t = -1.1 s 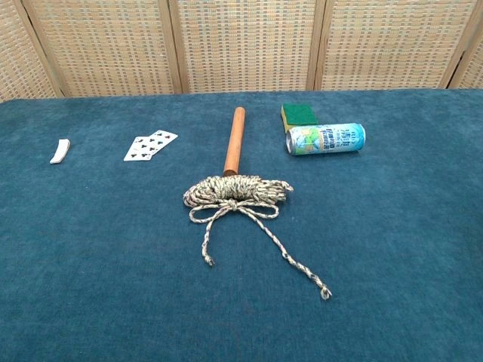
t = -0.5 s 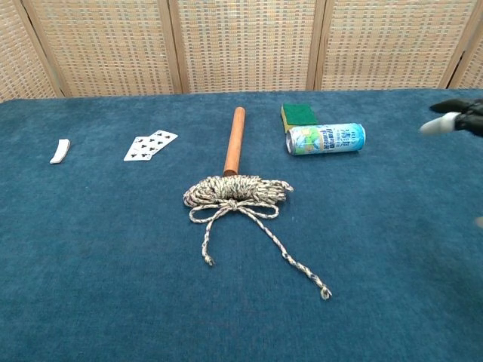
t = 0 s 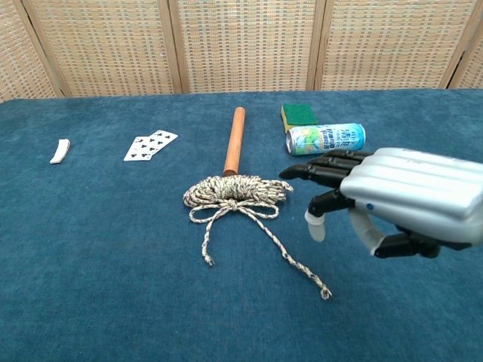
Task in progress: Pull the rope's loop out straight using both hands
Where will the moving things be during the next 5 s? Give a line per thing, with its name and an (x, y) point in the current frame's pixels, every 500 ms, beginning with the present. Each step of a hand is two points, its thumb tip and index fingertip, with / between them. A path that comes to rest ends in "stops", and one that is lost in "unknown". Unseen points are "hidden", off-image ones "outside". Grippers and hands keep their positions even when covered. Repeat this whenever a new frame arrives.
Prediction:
right robot hand: (353, 211)/(319, 240) (330, 264)/(309, 285) (337, 273)/(324, 291) (350, 264)/(340, 281) (361, 239)/(344, 242) (350, 259)/(334, 233) (335, 261)/(325, 242) (333, 260)/(328, 249) (335, 256)/(333, 249) (334, 249)/(333, 243) (331, 246)/(329, 241)

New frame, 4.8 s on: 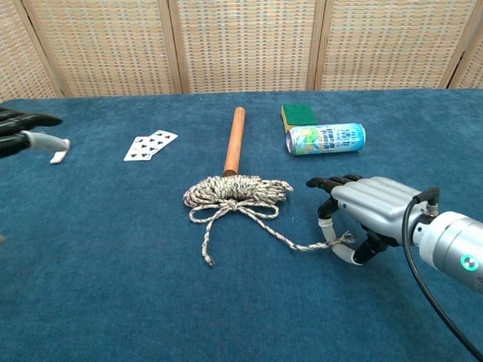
braided rope bundle: (240, 198) (239, 198) (239, 198) (239, 198) (239, 198) (239, 198) (239, 198) (239, 197) (239, 195) (238, 188) (234, 193)
left robot hand: (4, 240)/(66, 146) (138, 245)/(174, 205) (187, 251)/(208, 233) (199, 262)/(216, 250) (208, 265)/(222, 257) (209, 265)/(217, 260) (208, 262)/(212, 259) (193, 248)/(195, 245) (136, 217)/(138, 214) (72, 192)/(75, 189) (50, 190)/(53, 186)
right robot hand: (334, 247)/(332, 242) (327, 245)/(325, 240) (327, 245)/(326, 240) (327, 247)/(325, 242) (329, 249)/(327, 244) (329, 247)/(328, 243) (331, 245)/(329, 241) (337, 242)/(336, 238) (364, 221)/(361, 216) (413, 187)/(410, 182) (440, 179)/(436, 174)

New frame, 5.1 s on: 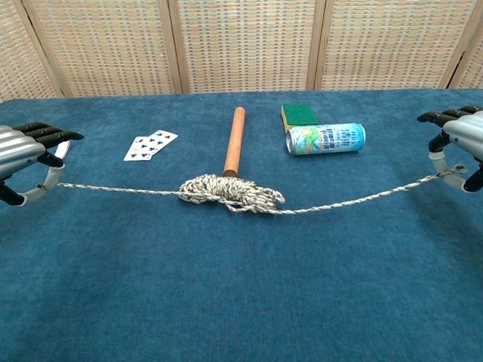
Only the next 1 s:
left robot hand: (45, 190)/(48, 186) (24, 192)/(65, 108) outside
right robot hand: (445, 177)/(442, 173) (453, 171)/(420, 82) outside

